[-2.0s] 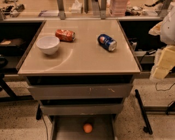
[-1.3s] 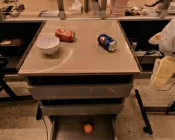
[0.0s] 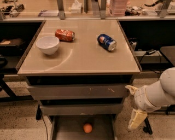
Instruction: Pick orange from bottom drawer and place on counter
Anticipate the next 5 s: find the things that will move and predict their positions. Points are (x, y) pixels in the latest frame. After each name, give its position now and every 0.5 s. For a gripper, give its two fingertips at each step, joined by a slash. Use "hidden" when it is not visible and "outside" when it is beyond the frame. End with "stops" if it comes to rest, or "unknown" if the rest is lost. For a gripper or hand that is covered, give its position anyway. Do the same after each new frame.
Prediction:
robot gripper: (126, 86)/(131, 129) (126, 88)/(130, 130) (123, 95)/(127, 133) (119, 105)/(122, 136) (115, 115)/(116, 139) (113, 117)/(114, 139) (111, 118)/(112, 139) (108, 119)/(108, 139) (104, 120)/(105, 139) (101, 120)/(101, 139) (98, 119)/(97, 139)

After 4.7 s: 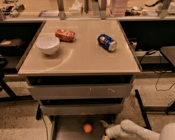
orange: (88, 128) (88, 128) (88, 128) (88, 128) (88, 128) (88, 129) (87, 130) (87, 131) (88, 133) (92, 134) (99, 133)
robot gripper: (100, 121)/(100, 139) (97, 119)/(96, 139) (93, 117)/(92, 139) (90, 116)/(88, 139) (87, 119)/(85, 139) (85, 121)/(84, 139) (84, 124)/(83, 136) (84, 125)/(84, 136) (85, 127)/(84, 138) (88, 128)/(88, 139) (95, 126)/(94, 139)

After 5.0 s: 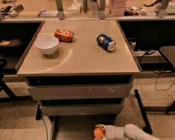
orange: (99, 133) (106, 128) (112, 123) (114, 117) (113, 108) (112, 90) (110, 72) (109, 60) (110, 55) (111, 46) (106, 42)
robot gripper: (95, 126)/(94, 139) (102, 120)/(101, 136) (107, 115)/(106, 131) (110, 108)/(108, 125) (107, 99)/(107, 117) (105, 80)/(106, 100) (103, 62)/(104, 84) (102, 49)/(103, 73) (103, 43)/(104, 67) (104, 34)/(104, 59) (99, 30)/(99, 55)

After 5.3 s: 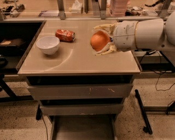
orange: (100, 41) (97, 37) (91, 39) (85, 44) (82, 49) (81, 47) (84, 46) (86, 47) (87, 47) (87, 46) (88, 45)
robot gripper: (92, 29)/(94, 54) (90, 25)/(90, 50) (85, 27)/(84, 50) (81, 33)/(78, 53) (78, 39)/(75, 57) (78, 37)/(76, 55) (80, 36)/(78, 54) (83, 37)/(80, 54) (83, 38)/(81, 54) (84, 37)/(81, 53) (86, 34)/(81, 55)

